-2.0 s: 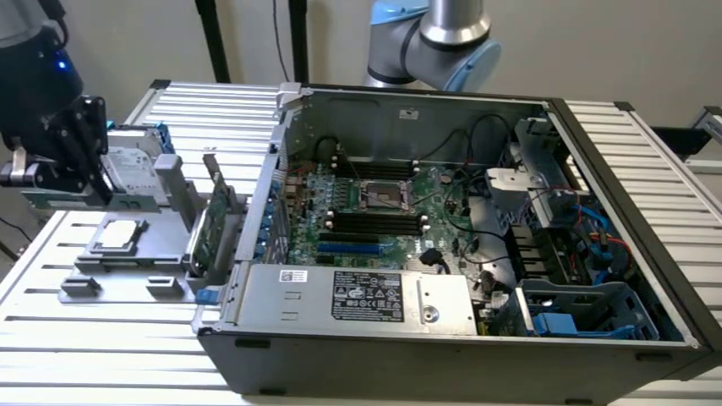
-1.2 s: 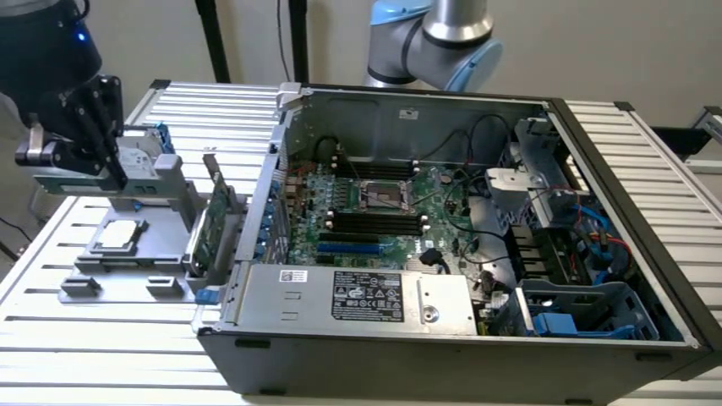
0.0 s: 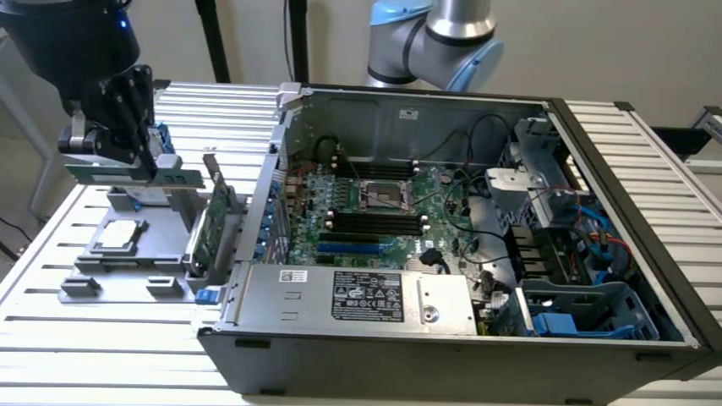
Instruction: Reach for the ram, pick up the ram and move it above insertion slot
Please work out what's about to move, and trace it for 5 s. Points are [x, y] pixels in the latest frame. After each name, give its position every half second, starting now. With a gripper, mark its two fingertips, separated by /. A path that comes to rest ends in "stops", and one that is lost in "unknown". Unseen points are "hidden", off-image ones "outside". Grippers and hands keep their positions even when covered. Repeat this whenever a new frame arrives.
green RAM stick: [135, 176] [147, 171] [158, 166] [169, 160] [182, 157] [197, 154] [211, 151] [226, 148] [241, 147] [258, 144] [275, 142]
gripper: [160, 173]/[159, 176] [172, 168]/[171, 170] [183, 162]/[183, 164] [196, 157]/[195, 159] [210, 153]/[210, 156] [225, 150]/[225, 152] [240, 147]/[240, 150] [256, 145]/[255, 147] [271, 142]/[271, 145] [286, 140]/[286, 142] [302, 138]/[302, 140]

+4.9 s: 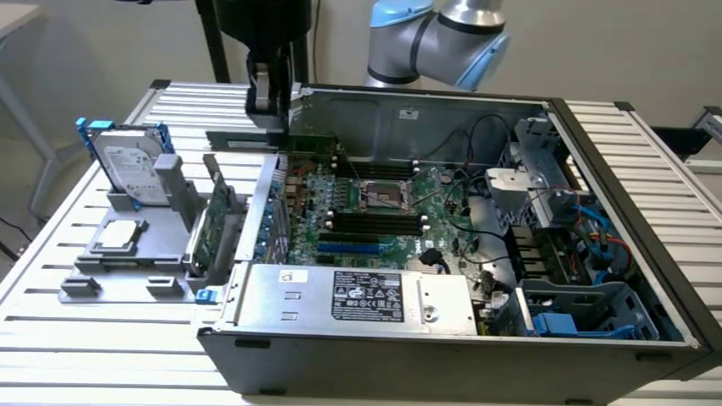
green RAM stick: [272, 142] [287, 140] [303, 137] [318, 134] [328, 131] [338, 127] [348, 124] [358, 121] [362, 120] [366, 120] [370, 120]
gripper: [299, 139]/[299, 141] [315, 136]/[315, 139] [331, 134]/[331, 136] [346, 130]/[346, 132] [358, 126]/[358, 128] [368, 122]/[368, 124] [375, 119]/[375, 121] [380, 118]/[380, 119] [384, 117]/[385, 119] [390, 117]/[390, 119] [393, 118]/[393, 119]

